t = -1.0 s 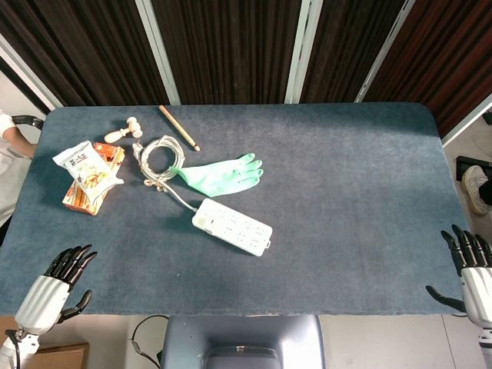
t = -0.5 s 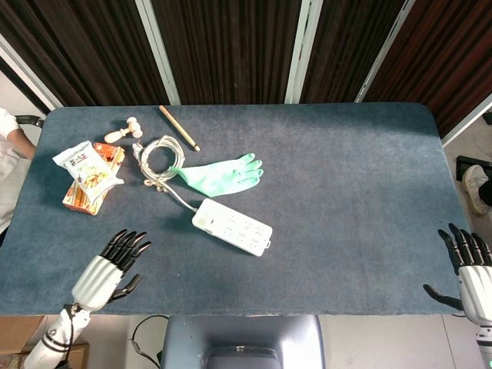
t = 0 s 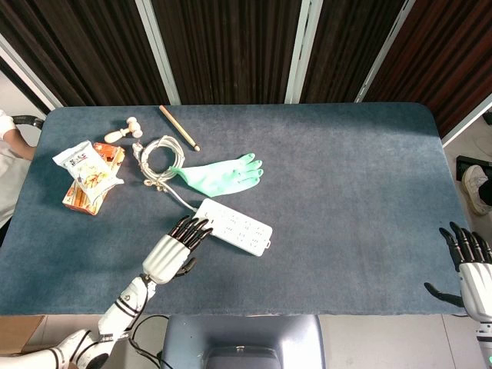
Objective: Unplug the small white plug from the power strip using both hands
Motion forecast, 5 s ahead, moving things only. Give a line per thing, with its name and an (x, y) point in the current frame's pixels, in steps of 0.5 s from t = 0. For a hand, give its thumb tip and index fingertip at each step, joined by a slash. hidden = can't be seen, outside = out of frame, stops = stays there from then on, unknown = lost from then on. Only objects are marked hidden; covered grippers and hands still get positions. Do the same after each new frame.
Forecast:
small white plug: (202, 220) hidden hidden hidden hidden hidden hidden hidden hidden hidden (194, 210)
left robot hand: (195, 259)/(212, 229) (206, 244)/(223, 214) (211, 238)/(227, 208) (214, 236)/(229, 208) (217, 239)/(231, 212) (219, 240)/(232, 215) (221, 241)/(234, 217) (223, 241)/(234, 218) (224, 242)/(234, 221) (223, 239)/(231, 220) (208, 227)/(213, 208)
right robot hand: (424, 284)/(440, 228) (425, 284)/(440, 228) (426, 284)/(441, 228) (426, 284)/(441, 228) (406, 282)/(413, 227) (342, 270)/(332, 231) (287, 259)/(268, 231) (274, 258)/(254, 238) (271, 259)/(250, 238) (270, 259)/(249, 238) (277, 256)/(257, 235)

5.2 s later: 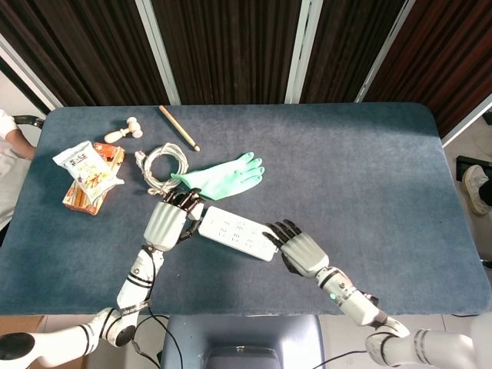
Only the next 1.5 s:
small white plug: (194, 210) (166, 221) (163, 219) (161, 218)
left robot hand: (198, 221)/(202, 200) (171, 233)/(174, 211) (160, 232)/(160, 197) (109, 262)/(110, 224)
right robot hand: (282, 254)/(263, 233) (310, 240)/(291, 212) (331, 247)/(315, 213) (407, 270)/(419, 223)

